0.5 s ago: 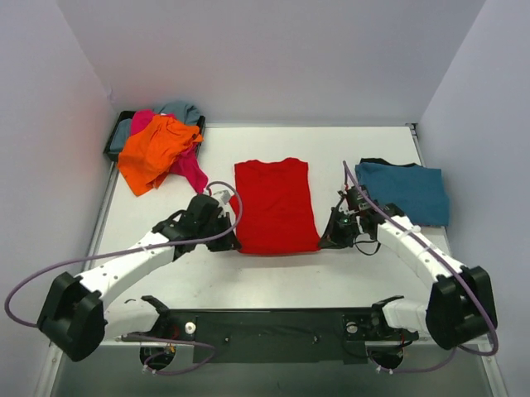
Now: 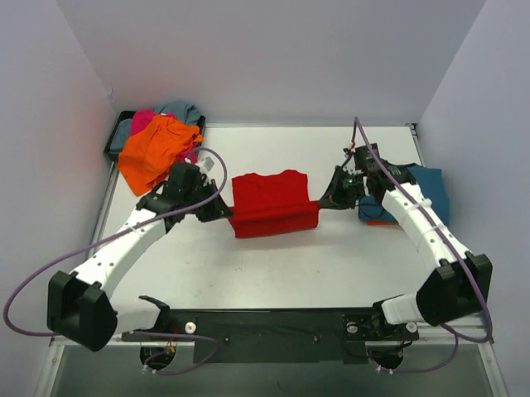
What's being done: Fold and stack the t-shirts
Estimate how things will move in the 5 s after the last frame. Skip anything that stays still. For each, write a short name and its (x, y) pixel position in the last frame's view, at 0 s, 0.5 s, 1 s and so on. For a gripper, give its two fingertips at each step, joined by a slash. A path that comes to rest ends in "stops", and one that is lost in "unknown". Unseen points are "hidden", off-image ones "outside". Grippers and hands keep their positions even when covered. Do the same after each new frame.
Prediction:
red t-shirt: (273, 204) (272, 200) (271, 195) (271, 194) (271, 194) (271, 194) (271, 194) (271, 194) (273, 188) (322, 184) (380, 190)
robot's left gripper: (232, 214)/(232, 214) (231, 182)/(231, 182) (227, 177)/(240, 169) (232, 181)/(243, 175) (230, 182)/(241, 176) (226, 182)/(239, 175) (232, 178)/(239, 174) (241, 173)/(241, 173) (244, 164)/(244, 164) (279, 165)/(279, 165) (357, 175)/(357, 175)
robot's right gripper: (318, 205)/(320, 206) (309, 172)/(311, 173) (309, 173)/(321, 181) (304, 178)/(316, 184) (311, 166)/(325, 174) (299, 175)/(311, 181) (295, 176)/(304, 180) (295, 176)/(297, 177) (296, 172)/(299, 172) (349, 164)/(352, 165) (423, 172)/(426, 174)

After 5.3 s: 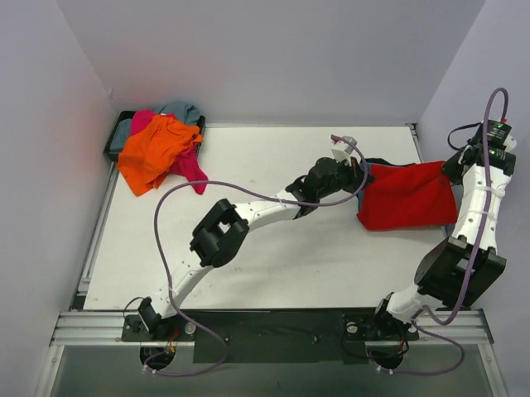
robot's left gripper: (373, 176)/(373, 176) (380, 162)/(380, 162) (360, 165)/(371, 167) (379, 166)/(379, 166) (367, 175)/(367, 175) (366, 177)/(366, 177) (373, 210)/(373, 210) (347, 218)/(347, 218) (241, 193)/(260, 194) (210, 222)/(230, 225) (212, 221)/(231, 224)
robot's right gripper: (445, 174)/(447, 176) (442, 170)/(444, 173) (435, 159)/(447, 168) (445, 194)/(447, 196) (441, 209)/(443, 210) (445, 173)/(447, 175) (430, 187)/(432, 188) (419, 155)/(436, 169) (336, 182)/(365, 190) (330, 218)/(358, 227) (330, 215)/(357, 223)

